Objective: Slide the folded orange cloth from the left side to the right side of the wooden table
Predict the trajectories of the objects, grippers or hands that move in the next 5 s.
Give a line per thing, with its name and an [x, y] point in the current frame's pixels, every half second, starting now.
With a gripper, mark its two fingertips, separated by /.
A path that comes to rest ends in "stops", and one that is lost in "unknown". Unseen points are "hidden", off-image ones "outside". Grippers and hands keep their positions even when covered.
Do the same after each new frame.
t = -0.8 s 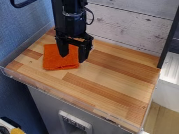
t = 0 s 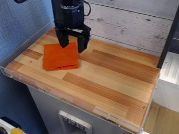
folded orange cloth: [61, 56] [61, 56] [61, 56] [61, 56] [61, 56] [64, 56] [81, 58] [98, 60] [106, 65] [112, 70] [115, 74]
black robot gripper: [63, 48]/[80, 53] [60, 43]/[76, 48] [59, 41]/[72, 44] [62, 43]/[68, 44] [65, 52]/[67, 53] [70, 57]/[72, 58] [87, 59]/[89, 59] [104, 60]/[107, 61] [111, 65]/[116, 66] [116, 70]/[123, 72] [119, 74]/[127, 76]

